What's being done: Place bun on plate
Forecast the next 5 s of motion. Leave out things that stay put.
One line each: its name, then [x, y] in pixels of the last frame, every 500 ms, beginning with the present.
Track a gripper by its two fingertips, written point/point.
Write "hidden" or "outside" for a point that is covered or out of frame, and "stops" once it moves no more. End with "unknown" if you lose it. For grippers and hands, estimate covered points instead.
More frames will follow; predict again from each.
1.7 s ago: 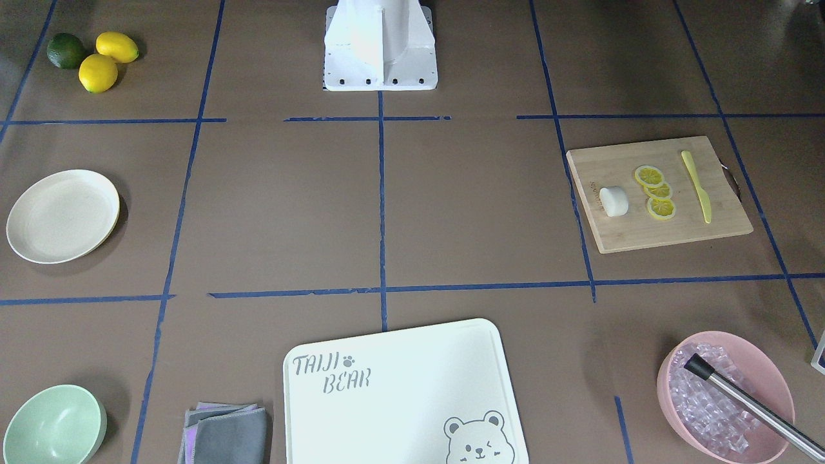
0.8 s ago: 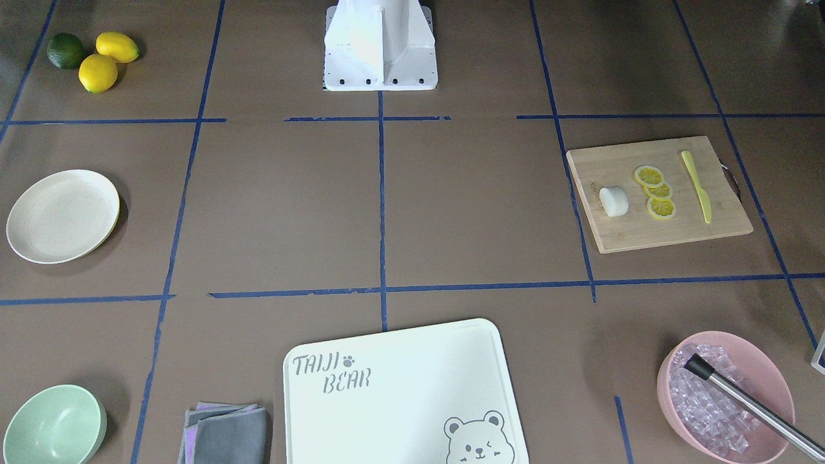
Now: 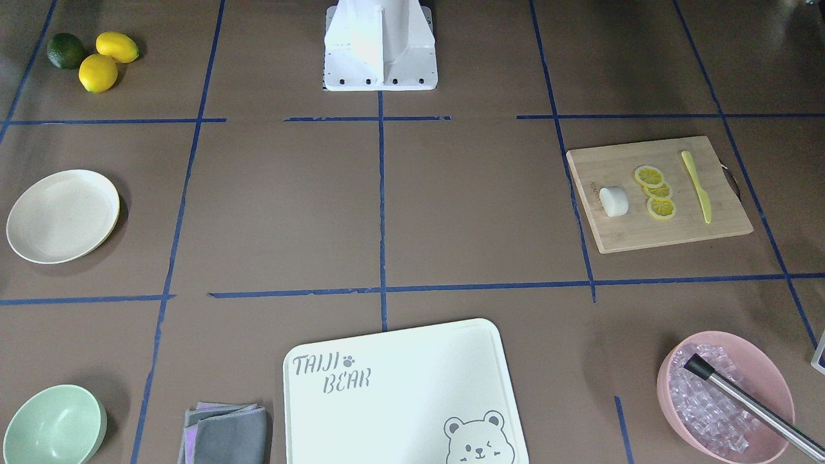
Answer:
round white plate: [63, 217] [63, 217] [63, 217] [63, 217] [64, 216] [72, 214] [80, 212] [114, 209] [214, 207] [314, 204] [372, 206]
robot's right gripper: outside outside [26, 215]/outside [33, 215]/outside [32, 216]/outside [25, 219]/[11, 219] [23, 216]/[20, 217] [38, 202]/[35, 202] [113, 201]/[111, 202] [259, 199]/[258, 199] [335, 198]/[333, 198]

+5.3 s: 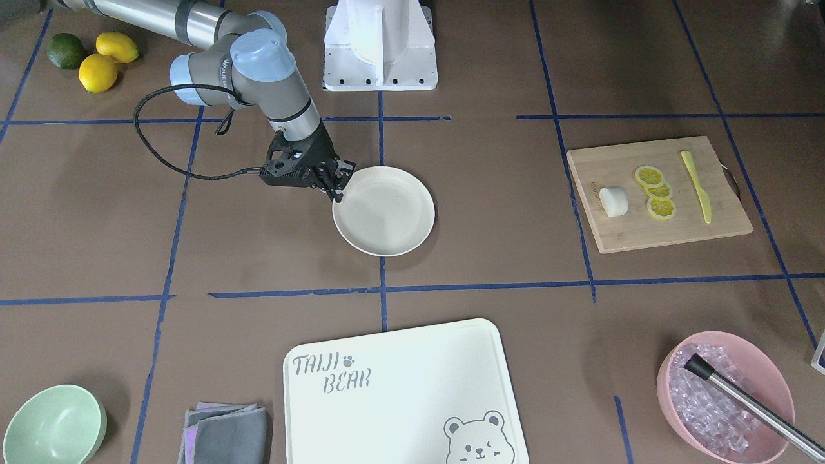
small white bun: [614, 201] [614, 201] [614, 201] [614, 201] [614, 201] [614, 201] [614, 201] [615, 202] [605, 196] [592, 186] [528, 189]
robot's left gripper: outside outside outside/[806, 131] [733, 126]/[688, 129] [662, 165]/[620, 171] [637, 196]/[598, 202] [632, 198]/[594, 203] [622, 199]/[598, 202] [616, 197]/[602, 199] [602, 187]/[588, 188] [517, 162]/[502, 165]
robot's right gripper: [339, 200]/[337, 200] [347, 201]/[324, 199] [314, 203]/[270, 198] [221, 205]/[166, 206] [99, 198]/[36, 204] [51, 192]/outside [44, 192]/outside [43, 193]/outside [43, 192]/outside [43, 191]/outside [26, 187]/outside

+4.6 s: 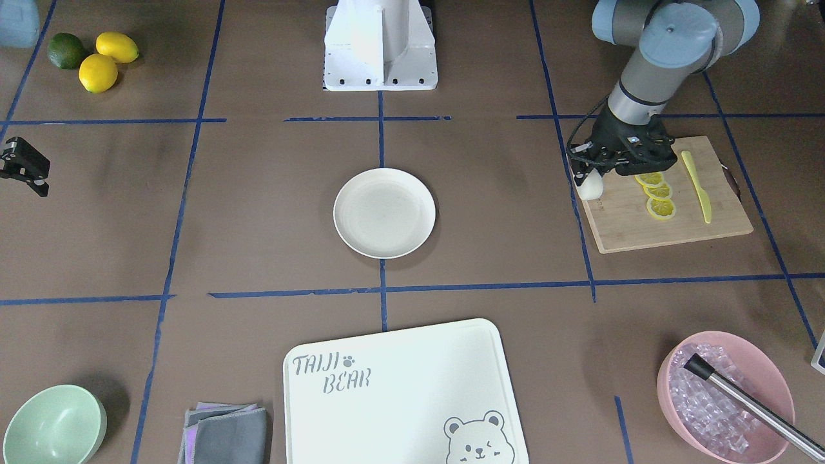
small white bun: [589, 184] [511, 191] [433, 198] [391, 203] [386, 206] [382, 209] stops
robot's left gripper: [592, 182]/[578, 184] [493, 160]/[478, 163] [422, 181]/[407, 184] [390, 202]/[375, 204] [386, 206]/[371, 208] [394, 205]/[364, 208] [412, 202]/[367, 205] [507, 189]/[456, 189] [609, 198]/[556, 192] [755, 200]/[698, 189] outside/[822, 167]
robot's right gripper: [42, 191]/outside [13, 188]/outside outside outside outside outside outside outside outside outside outside

